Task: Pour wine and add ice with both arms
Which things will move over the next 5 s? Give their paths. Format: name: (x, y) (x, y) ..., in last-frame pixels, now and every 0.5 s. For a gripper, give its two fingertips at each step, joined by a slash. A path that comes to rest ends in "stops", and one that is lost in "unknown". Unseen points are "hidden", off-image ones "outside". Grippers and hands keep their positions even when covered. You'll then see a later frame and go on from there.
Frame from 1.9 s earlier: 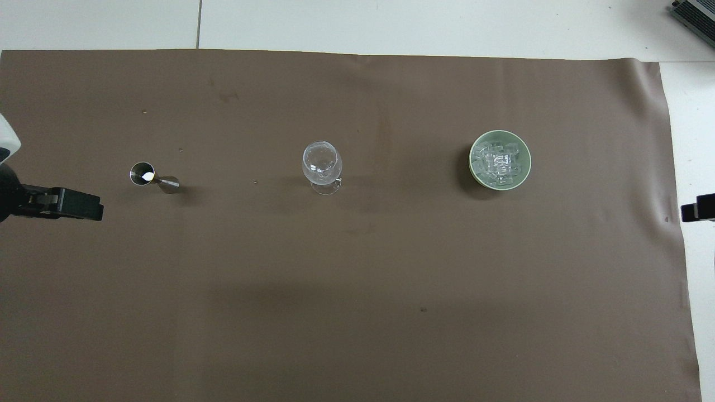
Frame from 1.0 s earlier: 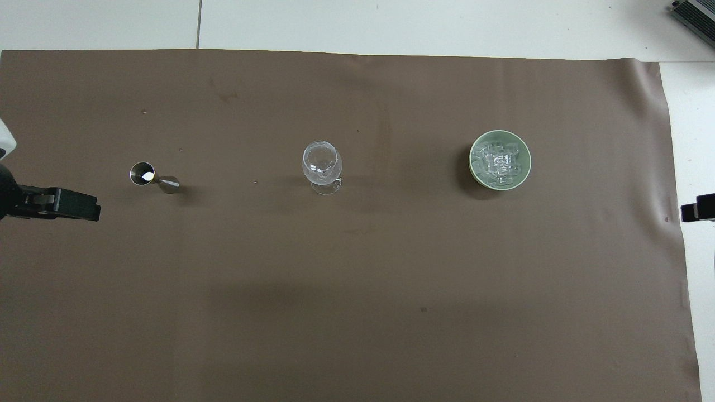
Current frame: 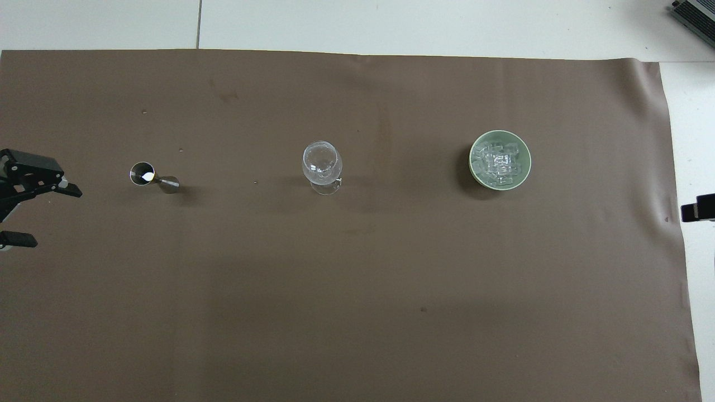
robot's left gripper: (74, 192)/(34, 239) (56, 176)/(41, 232) (34, 164)/(37, 217) (62, 173)/(74, 216) (77, 175)/(92, 214) (100, 184)/(117, 222) (114, 176)/(133, 211) (128, 170)/(150, 202) (136, 164)/(159, 195) (143, 163)/(166, 193) (143, 163)/(166, 193)

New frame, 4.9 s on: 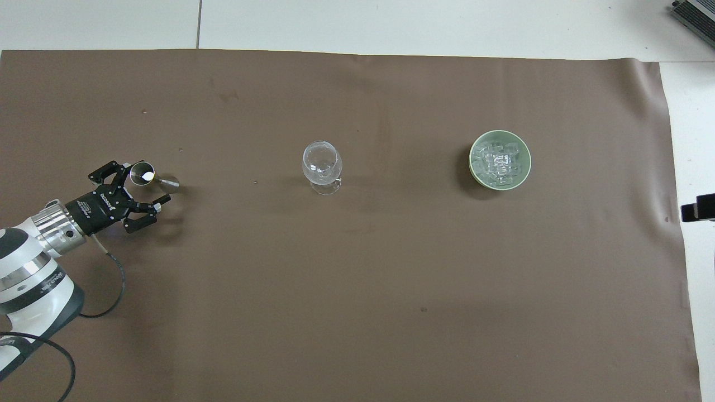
steel jigger: (154, 178) (154, 178) (154, 178) (154, 178) (154, 178) (154, 178) (151, 176) (152, 174) (153, 171) (165, 163) (188, 154)
robot's left gripper: (143, 163)/(166, 194) (144, 161)/(168, 191) (148, 160)/(171, 188) (153, 162)/(170, 183) (153, 163)/(169, 181) (153, 164)/(166, 179) (158, 168)/(164, 175) (158, 168)/(163, 175) (159, 164)/(165, 171) (169, 156)/(175, 164) (196, 146)/(201, 154)

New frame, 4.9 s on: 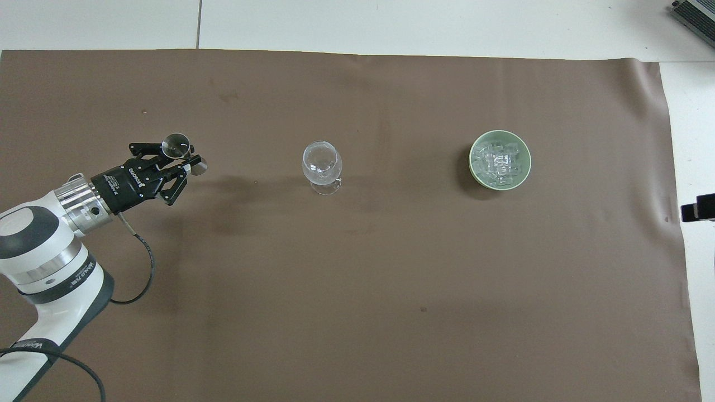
steel jigger: (184, 154) (211, 152) (247, 154) (266, 152) (274, 149) (281, 150) (282, 152) (284, 154) (284, 152) stops
robot's left gripper: (191, 147)/(197, 155) (216, 145)/(222, 153) (249, 148)/(255, 157) (270, 147)/(276, 155) (280, 142)/(286, 150) (285, 143)/(291, 152) (286, 144)/(293, 153) (286, 143)/(292, 152) (285, 140)/(290, 150) (287, 136)/(292, 146) (286, 133)/(291, 143)

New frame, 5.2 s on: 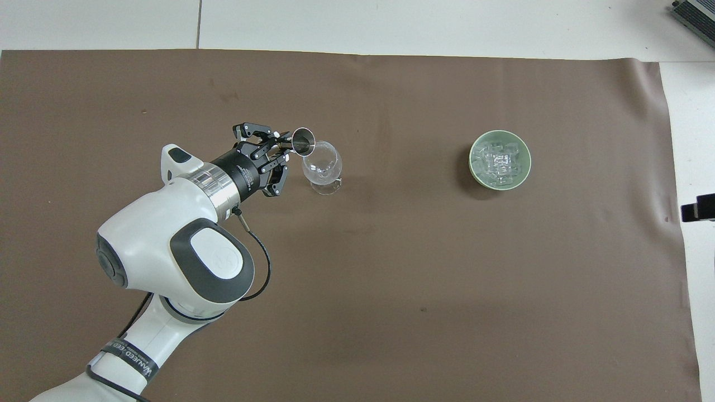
steel jigger: (286, 146) (286, 145) (284, 141) (283, 137) (286, 135) (287, 133) stops
robot's left gripper: (285, 132)/(290, 142) (283, 130)/(288, 140) (281, 127)/(285, 137) (279, 123)/(283, 133) (282, 122)/(285, 132) (282, 118)/(284, 128) stops

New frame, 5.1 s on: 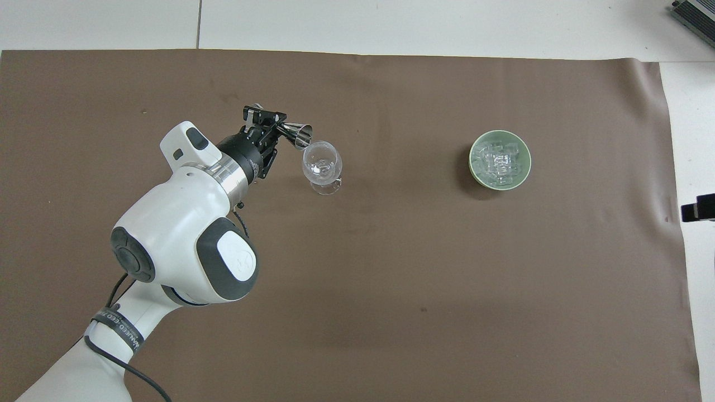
robot's right gripper: outside/(685, 214) outside/(685, 214) outside/(685, 214) outside/(685, 214) outside/(685, 214) outside/(685, 214) outside/(691, 214) outside/(692, 214) outside/(692, 215) outside/(678, 213) (649, 199)/(595, 197)

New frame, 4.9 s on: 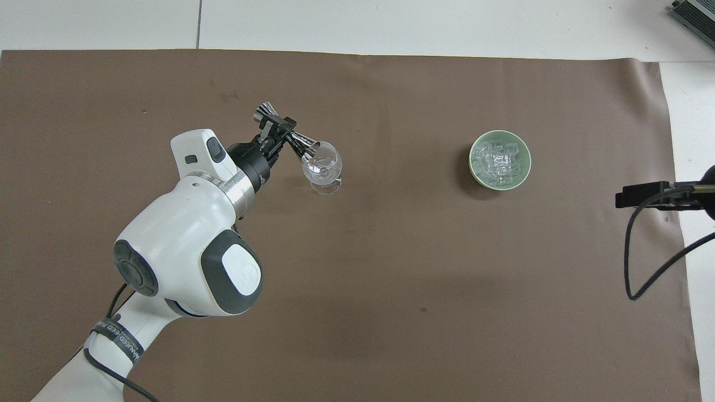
steel jigger: (289, 132) (289, 132) (289, 132) (289, 132) (289, 132) (289, 133) (282, 133) (249, 132) (195, 133) (162, 135) (149, 139)
clear ice cube: (492, 160) (492, 160) (492, 160) (492, 160) (492, 160) (492, 160) (492, 160) (492, 160) (492, 158) (484, 150) (458, 140)
robot's left gripper: (290, 119)/(287, 127) (290, 120)/(287, 128) (290, 120)/(287, 128) (290, 120)/(287, 128) (290, 120)/(287, 128) (288, 121)/(286, 130) (292, 130)/(292, 140) (249, 119)/(252, 130) (193, 130)/(197, 141) (164, 133)/(168, 141) (152, 138)/(157, 145)
robot's right gripper: (678, 204)/(621, 201) (595, 176)/(548, 175) (546, 158)/(504, 159) (526, 154)/(487, 156) (520, 157)/(486, 155) (508, 158)/(482, 156) (512, 159)/(487, 156) (506, 160)/(490, 159) (503, 160)/(492, 159) (513, 144)/(501, 143) (455, 136)/(442, 134)

